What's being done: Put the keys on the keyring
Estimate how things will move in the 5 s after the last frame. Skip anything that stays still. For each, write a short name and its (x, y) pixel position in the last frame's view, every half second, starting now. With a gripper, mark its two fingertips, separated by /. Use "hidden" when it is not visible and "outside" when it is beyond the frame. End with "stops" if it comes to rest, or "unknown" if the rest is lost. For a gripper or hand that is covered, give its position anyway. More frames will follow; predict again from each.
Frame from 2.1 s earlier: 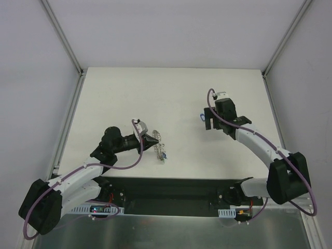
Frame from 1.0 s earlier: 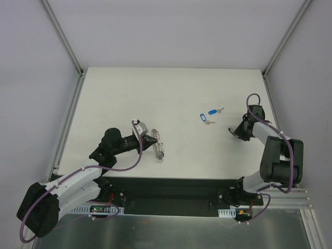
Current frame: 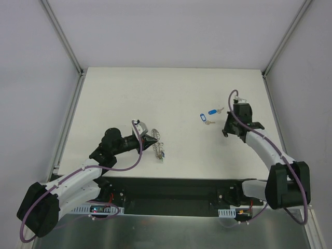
key with black tag: (225, 133) (199, 142) (191, 155) (184, 150) (183, 147) (183, 147) (183, 147) (183, 147) (183, 147) (183, 147) (185, 145)
robot's right gripper: (226, 128)/(226, 128) (204, 140)/(204, 140) (190, 147)/(190, 147) (180, 142)/(180, 142) (177, 140)/(183, 135) (176, 136)/(182, 132) (175, 142)/(180, 139) (176, 144)/(178, 142) (177, 143)/(179, 142) (178, 142)/(179, 142) (182, 141)/(182, 141)

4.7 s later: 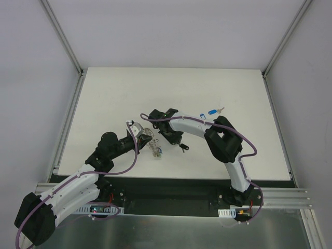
large metal keyring with small rings: (153, 142) (153, 142) (157, 142) (157, 141) (157, 139) (159, 137) (162, 145) (165, 152) stops
key with black tag: (183, 147) (186, 143) (185, 140) hidden (186, 128) (181, 126) (179, 137) (173, 150) stops
robot's left gripper: (152, 136)/(152, 137) (152, 137)/(153, 137) (156, 135)/(156, 136) (156, 135)/(156, 135) (156, 130)/(156, 130) (159, 129)/(159, 129) (163, 139)/(163, 140) (165, 147)/(165, 147) stops
robot's right gripper: (179, 142)/(179, 142) (183, 137)/(183, 137) (186, 130)/(186, 130) (193, 135)/(193, 135) (190, 124)/(190, 124) (181, 120)/(181, 120) (177, 133)/(177, 133) (172, 145)/(172, 145) (169, 148)/(169, 148) stops

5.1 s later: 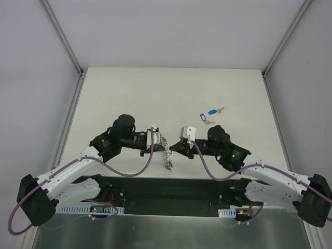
large metal keyring with small rings: (166, 153) (166, 155) (165, 155) (164, 156) (164, 157) stops
key with black tag: (171, 151) (170, 153) (170, 155) (170, 156) (169, 155) stops
robot's right gripper: (169, 148)/(169, 148) (169, 150)/(169, 150) (169, 152)/(169, 152) (168, 152)/(168, 152) (168, 151)/(168, 151) (167, 152)/(167, 152) stops

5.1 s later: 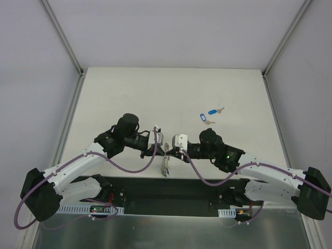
large metal keyring with small rings: (165, 159) (165, 157) (165, 157) (166, 155) (167, 152) (167, 150) (167, 150) (167, 148) (166, 149) (164, 152) (166, 149)
key with black tag: (168, 157) (168, 156) (169, 155) (170, 154) (170, 152) (170, 150) (169, 149) (170, 147) (168, 148) (167, 149) (170, 148)
robot's left gripper: (166, 153)/(166, 153) (165, 151)/(165, 151) (166, 150)/(166, 150) (167, 148)/(167, 148) (167, 145)/(167, 146) (167, 143)/(167, 144) (167, 143)/(167, 143) (167, 141)/(167, 141) (168, 141)/(168, 141) (170, 140)/(170, 140) (169, 138)/(169, 138)
robot's right gripper: (166, 154)/(166, 154) (167, 153)/(167, 153) (167, 152)/(167, 152) (169, 150)/(169, 147) (170, 149)/(172, 143) (170, 150)/(170, 148) (170, 151)/(170, 147) (170, 146)/(171, 143) (171, 144)/(171, 144) (171, 147)/(171, 147) (174, 144)/(176, 139)

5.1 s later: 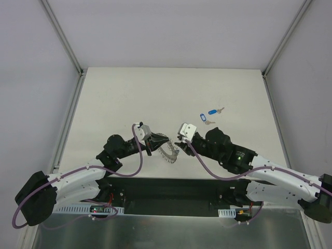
large metal keyring with small rings: (167, 148) (169, 147) (167, 148) (167, 148) (168, 148) (173, 152) (172, 154) (171, 155) (170, 155) (169, 154) (169, 151)
robot's left gripper: (169, 138)/(169, 138) (169, 139)/(170, 139) (170, 139)/(170, 139) (169, 138)/(170, 139) (168, 139)/(169, 141) (167, 137)/(169, 143) (168, 142)/(169, 147) (173, 147)/(173, 150) (174, 148)/(174, 148) (171, 144)/(171, 145) (169, 144)/(169, 144)
robot's right gripper: (175, 142)/(177, 137) (172, 140)/(174, 134) (171, 141)/(173, 137) (170, 142)/(171, 141) (172, 143)/(172, 143) (174, 145)/(174, 145) (174, 147)/(174, 147) (174, 148)/(174, 148) (174, 148)/(174, 148) (174, 148)/(174, 148) (171, 148)/(171, 148)

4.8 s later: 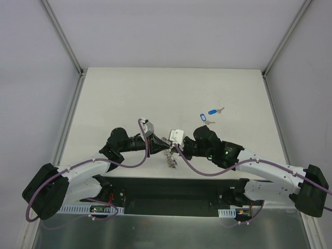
robot's left gripper: (170, 145)/(170, 145) (168, 140)/(168, 141) (168, 141)/(168, 141) (170, 144)/(170, 144) (170, 145)/(170, 145) (170, 143)/(170, 143) (173, 142)/(173, 142) (168, 138)/(171, 143) (170, 136)/(172, 142) (171, 141)/(172, 146) (173, 141)/(174, 144)
robot's right gripper: (171, 150)/(171, 150) (174, 150)/(176, 145) (174, 150)/(178, 142) (173, 147)/(176, 139) (172, 149)/(174, 143) (173, 147)/(173, 147) (175, 146)/(175, 146) (177, 143)/(177, 143) (177, 145)/(177, 145) stops

